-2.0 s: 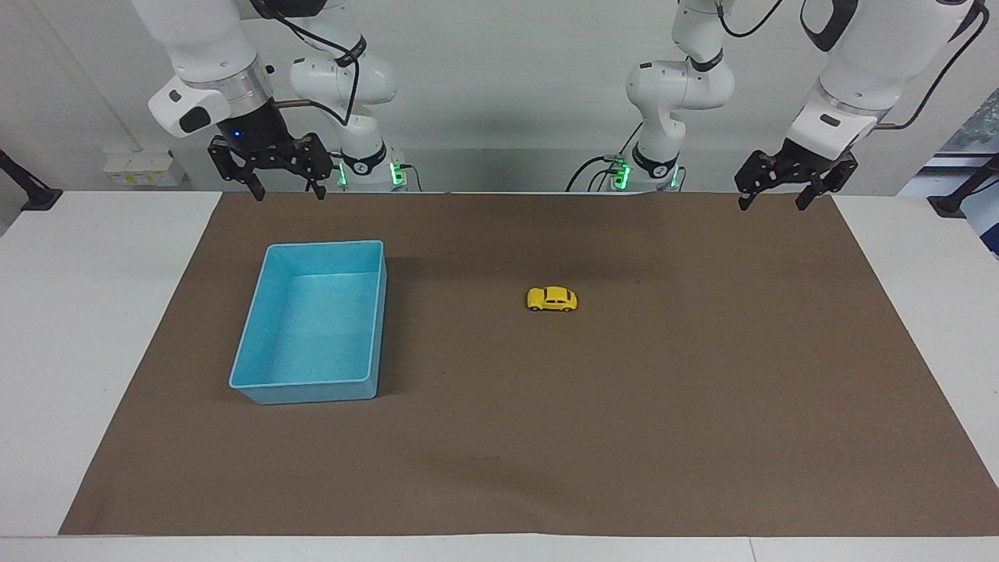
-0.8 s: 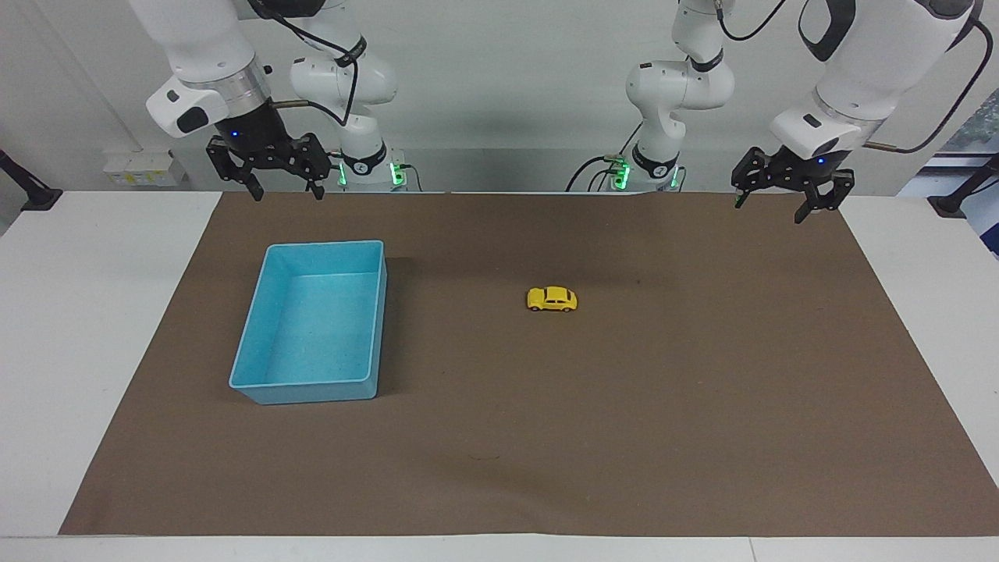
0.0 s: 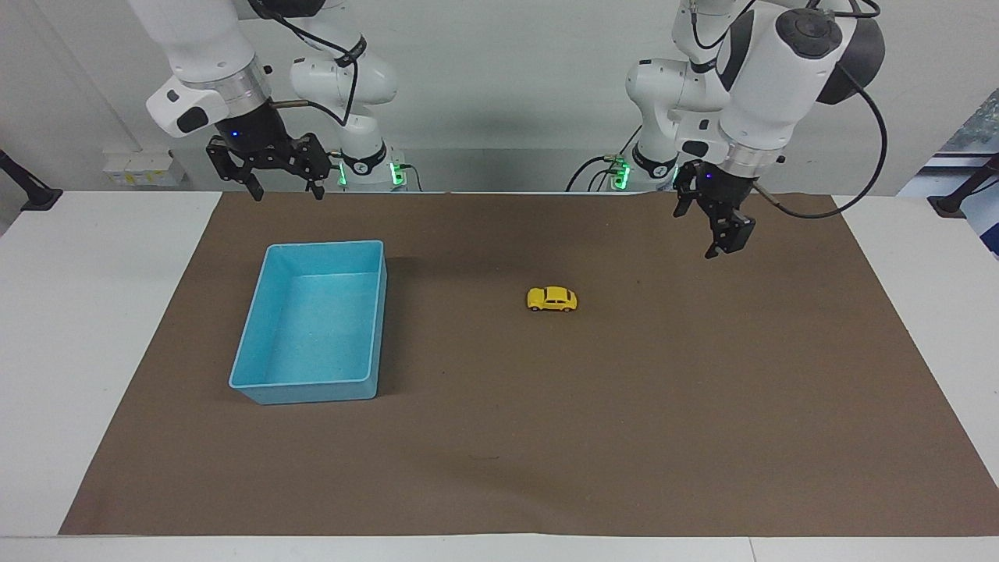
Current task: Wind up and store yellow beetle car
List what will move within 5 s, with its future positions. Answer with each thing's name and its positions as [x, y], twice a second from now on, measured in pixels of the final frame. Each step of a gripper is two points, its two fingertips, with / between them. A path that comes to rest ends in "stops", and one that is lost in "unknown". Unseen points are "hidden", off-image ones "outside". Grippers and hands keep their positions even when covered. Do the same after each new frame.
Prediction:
yellow beetle toy car: [551, 298] [551, 298] [551, 298] [551, 298] [552, 301] [560, 301] [578, 303] [605, 304] [616, 303] [534, 303] [438, 303]
robot's left gripper: [683, 217]/[714, 254] [632, 252]/[651, 290] [565, 282]/[574, 317] [551, 280]/[558, 314] [553, 292]/[557, 307] [559, 292]/[563, 307] [576, 292]/[581, 308] [607, 294]/[612, 309] [622, 292]/[629, 313] [649, 276]/[672, 312] [714, 277]/[766, 298]

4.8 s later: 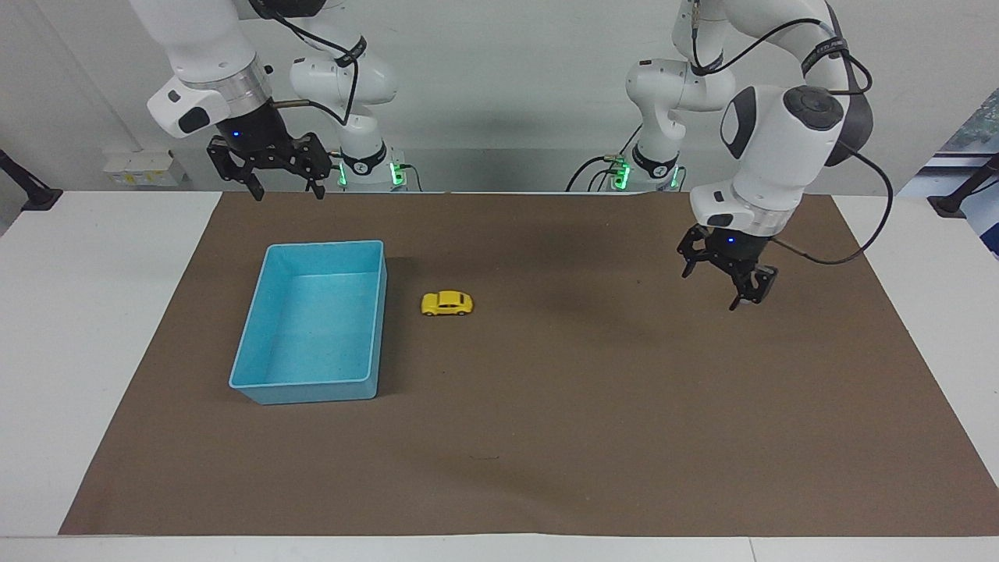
yellow beetle toy car: [446, 303] [424, 304] [409, 304] [409, 304] [409, 304] [409, 304] [409, 304] [412, 305] [410, 296] [387, 281] [332, 290]
robot's left gripper: [692, 276]/[736, 305] [741, 269]/[794, 271] [763, 227]/[815, 223] [766, 211]/[819, 210] stops
robot's right gripper: [263, 196]/[319, 195] [276, 199]/[333, 187] [342, 196]/[384, 165] [386, 238]/[405, 201] [417, 284]/[423, 248] [416, 297]/[418, 264] [416, 313]/[416, 281] [406, 317]/[406, 291] [426, 311]/[426, 295] [382, 288]/[382, 270] [332, 300]/[332, 282]

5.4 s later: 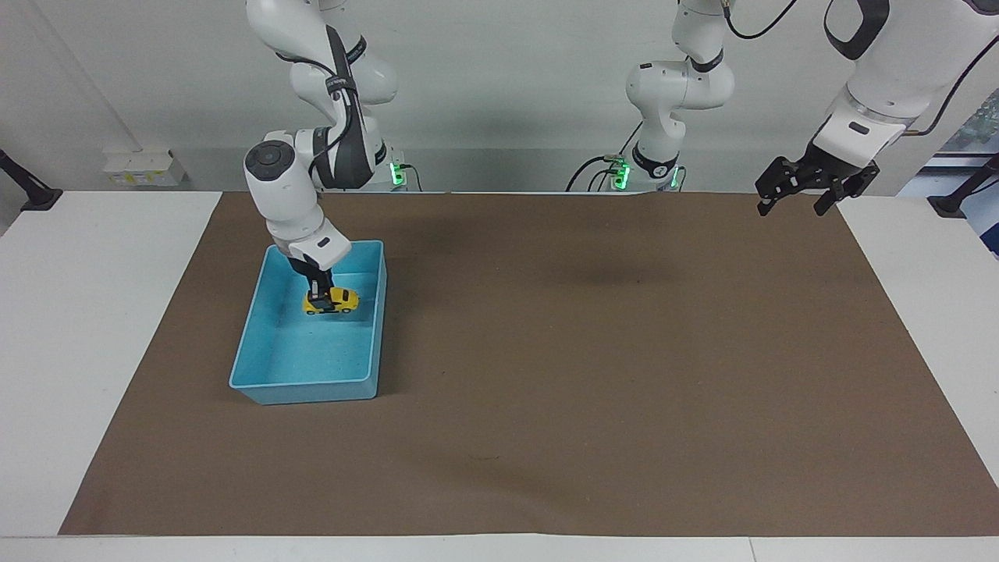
robot's right gripper: [329, 308]/[330, 292] [331, 317]/[331, 301] [335, 323]/[336, 301] [328, 315]/[332, 278] [304, 275]/[328, 235] [316, 225]/[365, 202] [290, 200]/[346, 193] [256, 188]/[314, 184] stops

